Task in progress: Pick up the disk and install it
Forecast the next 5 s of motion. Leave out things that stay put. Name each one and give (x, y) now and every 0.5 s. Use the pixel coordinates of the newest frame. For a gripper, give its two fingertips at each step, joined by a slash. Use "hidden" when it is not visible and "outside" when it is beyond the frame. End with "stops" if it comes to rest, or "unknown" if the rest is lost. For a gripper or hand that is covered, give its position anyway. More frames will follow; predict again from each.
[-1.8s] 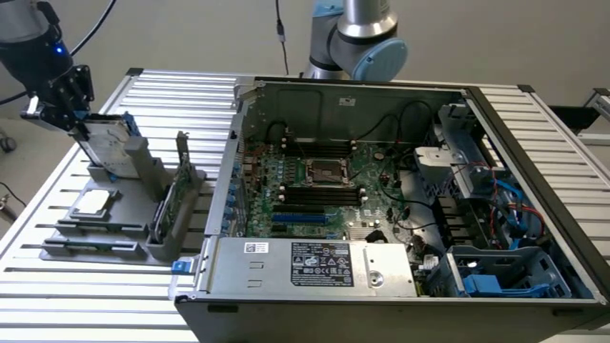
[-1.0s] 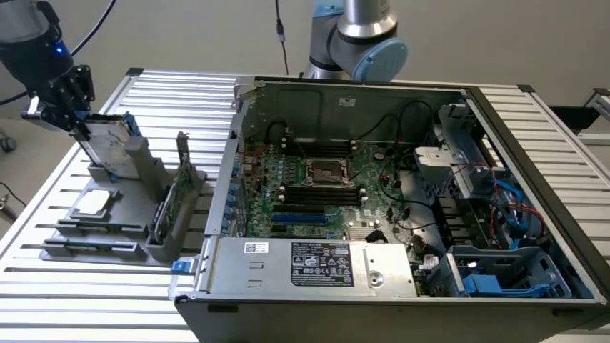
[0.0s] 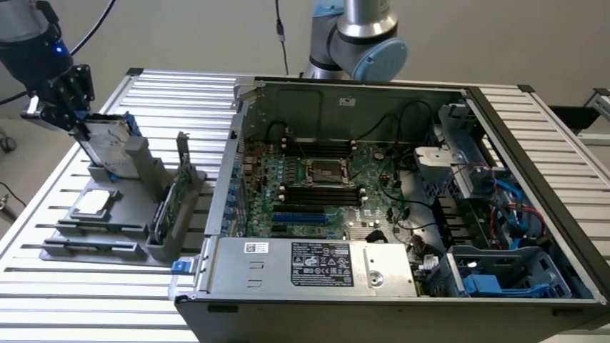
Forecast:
hard disk in blue caddy: (115, 148) (111, 139) (106, 131) (102, 123) (99, 114) (102, 103) (106, 92) (109, 82) (113, 71) (125, 67) (139, 64)
gripper: (94, 133)/(87, 143) (91, 128)/(85, 138) (86, 120)/(79, 129) (80, 110)/(73, 120) (73, 100)/(66, 110) (69, 89)/(62, 99) (73, 77)/(65, 87) (78, 65)/(70, 75) (85, 53)/(77, 63) (96, 46)/(88, 56) (110, 44)/(102, 54)

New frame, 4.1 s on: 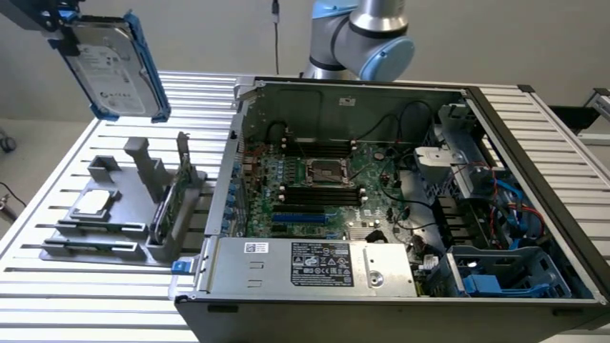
hard disk in blue caddy: (113, 69) (127, 66) (141, 64) (155, 61) (170, 61) (184, 62) (199, 64) (214, 66) (229, 69) (246, 74) (268, 79)
gripper: (87, 51)/(79, 61) (99, 45)/(91, 55) (113, 43)/(105, 53) (127, 42)/(120, 53) (142, 42)/(135, 53) (158, 43)/(152, 54) (174, 45)/(168, 56) (190, 48)/(185, 59) (206, 51)/(202, 63) (223, 55)/(219, 68) (242, 59)/(238, 72)

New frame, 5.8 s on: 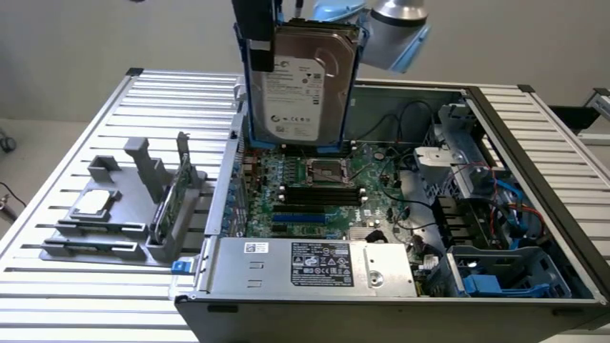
hard disk in blue caddy: (300, 89) (323, 95) (346, 102) (369, 109) (394, 116) (420, 126) (444, 137) (467, 149) (488, 162) (508, 176) (521, 186)
gripper: (274, 67)/(272, 81) (295, 74)/(294, 88) (316, 81)/(316, 96) (338, 88)/(339, 104) (361, 96)/(363, 112) (384, 105)/(387, 122) (408, 114)/(413, 132) (432, 124)/(438, 143) (455, 136)/(463, 157) (476, 152)/(486, 175) (496, 172)/(507, 196)

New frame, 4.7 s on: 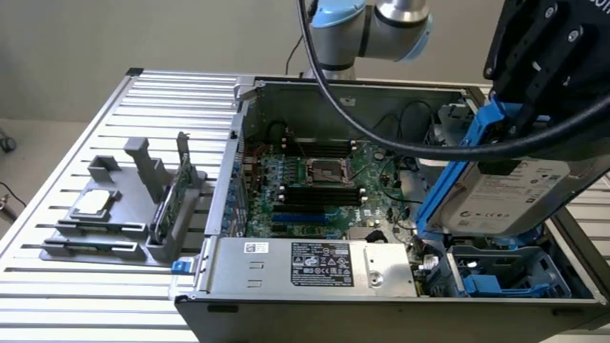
hard disk in blue caddy: (517, 181) (523, 190) (530, 199) (536, 208) (543, 217) (545, 222) (545, 224) (544, 225) (542, 226) stops
gripper: (484, 160)/(494, 183) (504, 179)/(516, 203) (520, 186)/(532, 210) (533, 190)/(546, 214) (538, 194)/(551, 218) (535, 198)/(548, 221) (535, 199)/(548, 222) (534, 199)/(546, 222) (531, 202)/(543, 225) stops

